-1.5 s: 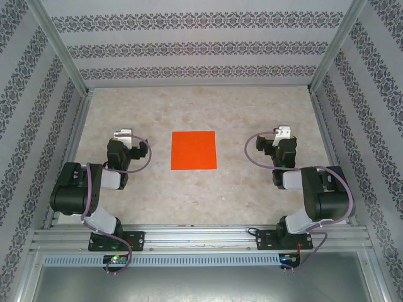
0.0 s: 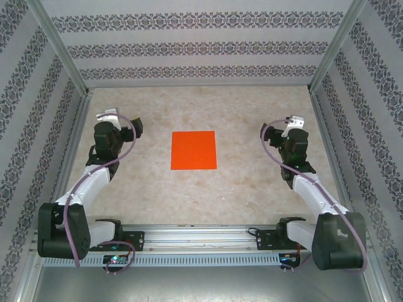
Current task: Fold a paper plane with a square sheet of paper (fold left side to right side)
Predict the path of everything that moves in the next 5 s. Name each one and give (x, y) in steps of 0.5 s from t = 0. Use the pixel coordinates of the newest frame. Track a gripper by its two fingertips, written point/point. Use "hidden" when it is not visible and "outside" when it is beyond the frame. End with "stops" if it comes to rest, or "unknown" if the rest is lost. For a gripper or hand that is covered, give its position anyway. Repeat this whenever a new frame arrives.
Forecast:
orange paper sheet: (193, 150) (194, 151) (194, 151) (196, 158) (196, 160) (196, 160) (197, 160) (196, 160) (193, 162) (206, 146) (205, 142)
robot's left gripper: (114, 123)/(136, 120) (176, 142)/(189, 140) (189, 151)/(199, 150) (191, 160)/(201, 158) (186, 163)/(194, 161) (182, 169)/(189, 168) (182, 170)/(189, 168) (185, 169)/(191, 168) (181, 166)/(191, 162) (167, 143)/(176, 139) (172, 133)/(178, 137)
robot's right gripper: (268, 124)/(290, 129) (238, 139)/(256, 145) (231, 142)/(250, 148) (225, 143)/(245, 146) (205, 144)/(225, 142) (201, 148)/(220, 146) (199, 150)/(216, 148) (194, 155)/(207, 154) (197, 158)/(203, 157) (204, 143)/(206, 143) (210, 133)/(211, 132)

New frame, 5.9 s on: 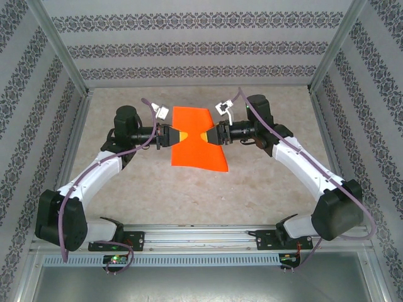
orange paper sheet: (196, 138) (196, 149) (196, 160) (197, 164) (204, 164) (205, 162) stops
robot's left gripper: (187, 135)/(188, 135) (188, 151)/(188, 151) (183, 160)/(184, 160) (182, 161)/(185, 160) (190, 155)/(196, 152) (200, 154)/(204, 152) (201, 156)/(202, 156) (201, 157)/(201, 156) (202, 156)/(203, 155) (194, 154)/(201, 152) (194, 164)/(204, 162)
robot's right gripper: (201, 136)/(204, 134) (212, 134)/(223, 133) (212, 153)/(215, 154) (216, 163)/(216, 163) (216, 163)/(216, 163) (213, 162)/(213, 162) (214, 159)/(214, 160) (211, 153)/(218, 157) (206, 158)/(206, 158) (211, 159)/(211, 159) (212, 160)/(212, 160)

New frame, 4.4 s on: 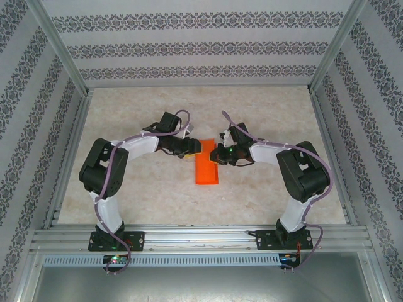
robot's left gripper: (195, 154)/(202, 152) (194, 163)/(203, 161) (194, 164)/(201, 163) stops
robot's right gripper: (210, 160)/(210, 160) (212, 160)/(212, 160) (212, 161)/(214, 162) (221, 151)/(229, 154) (225, 154)/(233, 157) stops

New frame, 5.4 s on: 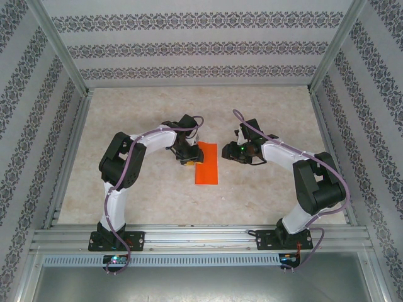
robot's right gripper: (224, 156)/(232, 158) (223, 156)/(231, 158) (223, 156)/(231, 159) (222, 156)/(230, 159) (222, 157)/(230, 159) (222, 156)/(230, 159) (220, 157)/(228, 159) (219, 157)/(227, 160) (215, 159)/(218, 160) (213, 165)/(213, 165) (213, 165)/(213, 165)

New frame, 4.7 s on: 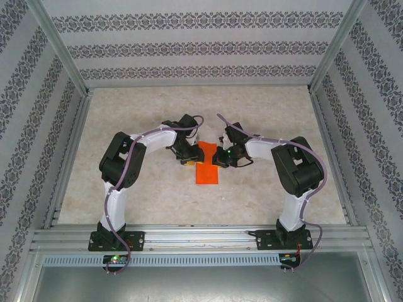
robot's left gripper: (194, 165)/(202, 164) (196, 158)/(202, 157) (204, 164)/(205, 163) (199, 167)/(199, 167) (195, 163)/(195, 163) (203, 167)/(203, 167) (203, 167)/(203, 167) (203, 167)/(203, 167) (203, 167)/(203, 167) (200, 171)/(201, 171) (196, 181)/(197, 180)
robot's right gripper: (213, 165)/(213, 165) (213, 165)/(213, 165) (213, 165)/(213, 165) (214, 165)/(214, 165) (214, 165)/(214, 165) (213, 165)/(214, 165) (213, 164)/(213, 164) (206, 156)/(206, 156) (205, 158)/(205, 158) stops

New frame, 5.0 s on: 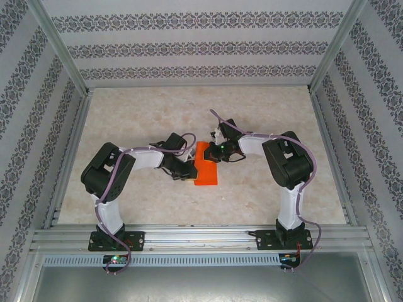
robot's left gripper: (196, 180)/(197, 180) (193, 189)/(194, 189) (195, 168)/(196, 168) (200, 170)/(200, 170) (201, 170)/(201, 170) (201, 170)/(201, 170) (203, 165)/(203, 164) (201, 162)/(201, 162) (200, 161)/(200, 161) (195, 150)/(195, 150) (192, 142)/(192, 142)
robot's right gripper: (205, 159)/(205, 159) (205, 159)/(205, 159) (205, 159)/(205, 159) (204, 159)/(204, 159) (207, 154)/(207, 154) (207, 170)/(207, 170) stops

